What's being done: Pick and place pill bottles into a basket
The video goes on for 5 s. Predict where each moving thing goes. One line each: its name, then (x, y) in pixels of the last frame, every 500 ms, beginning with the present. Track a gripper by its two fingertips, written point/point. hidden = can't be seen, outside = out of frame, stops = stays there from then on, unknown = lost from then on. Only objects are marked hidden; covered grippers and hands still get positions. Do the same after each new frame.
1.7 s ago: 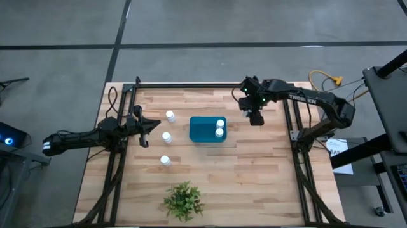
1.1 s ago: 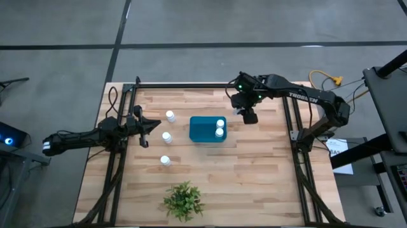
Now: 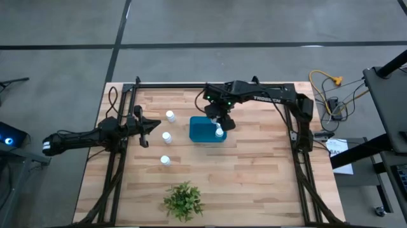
white pill bottle: (214, 119) (210, 121) stops
robot's right gripper: (217, 122)/(215, 116) (213, 124)/(210, 118) (211, 126)/(209, 120) (211, 128)/(209, 123) (211, 127)/(209, 121) stops

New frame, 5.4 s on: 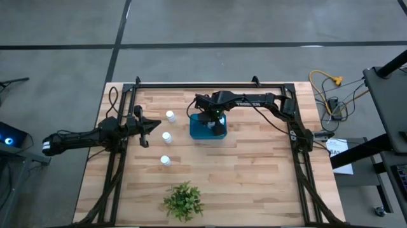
robot's left gripper: (161, 122)/(161, 122) (161, 122)/(161, 122) (161, 122)/(161, 122) (161, 122)/(161, 122) (161, 123)/(161, 123) (162, 125)/(162, 125) (161, 126)/(161, 126) (161, 126)/(161, 127) (163, 133)/(162, 140) (169, 135)/(165, 147) (173, 145)/(169, 156)
robot's right gripper: (213, 129)/(209, 119) (214, 127)/(210, 117) (211, 124)/(208, 113) (206, 131)/(203, 122) (200, 133)/(196, 125) (198, 135)/(194, 126) (197, 133)/(194, 123) (207, 131)/(205, 121) (214, 126)/(213, 116) stops

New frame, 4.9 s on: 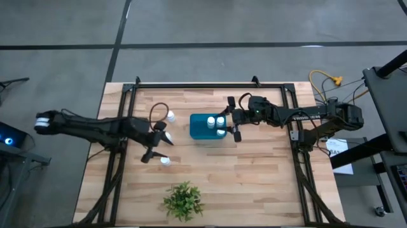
robot's left gripper: (173, 145)/(168, 156) (174, 152)/(169, 163) (172, 154)/(168, 164) (171, 154)/(166, 164) (171, 154)/(166, 165) (171, 155)/(166, 165) (171, 155)/(166, 165) (170, 157)/(168, 163) (179, 152)/(177, 159) (184, 138)/(183, 145) (195, 128)/(194, 135)
robot's right gripper: (215, 128)/(213, 118) (215, 128)/(213, 118) (215, 128)/(213, 118) (215, 128)/(213, 118) (215, 128)/(213, 118) (215, 128)/(213, 119) (215, 128)/(213, 119) (215, 128)/(213, 119) (214, 127)/(213, 117) (214, 114)/(216, 104) (220, 107)/(224, 98)

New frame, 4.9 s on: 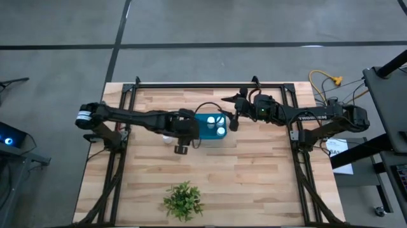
robot's left gripper: (194, 129)/(193, 136) (200, 123)/(198, 130) (206, 124)/(205, 130) (209, 121)/(208, 128) (211, 125)/(210, 131) (213, 126)/(211, 132) (212, 126)/(211, 132) (213, 126)/(211, 132) (213, 125)/(211, 133) (213, 124)/(211, 133) (210, 122)/(208, 131)
robot's right gripper: (218, 109)/(221, 100) (232, 100)/(236, 92) stops

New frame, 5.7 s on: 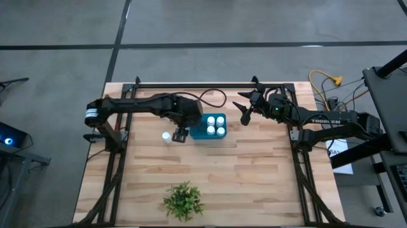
robot's left gripper: (191, 120)/(189, 130) (178, 125)/(176, 134) (174, 127)/(171, 137) (171, 131)/(169, 140) (171, 132)/(169, 141) (171, 132)/(169, 141) (173, 132)/(171, 141) (172, 132)/(170, 141) (172, 134)/(170, 139) (172, 133)/(171, 138) (174, 129)/(173, 135)

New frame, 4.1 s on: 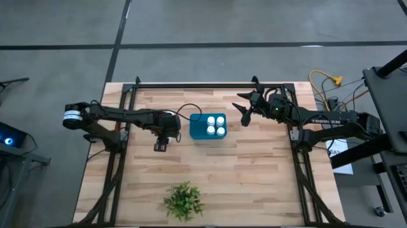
white pill bottle: (168, 137) (170, 135) (172, 132) (178, 128) (186, 125) (194, 122) (198, 121) stops
robot's left gripper: (171, 134)/(170, 139) (172, 132)/(171, 138) (175, 128)/(174, 133) (180, 123)/(179, 129) (188, 119)/(186, 125) (196, 114)/(194, 120) (201, 114)/(199, 119) (203, 117)/(202, 122) stops

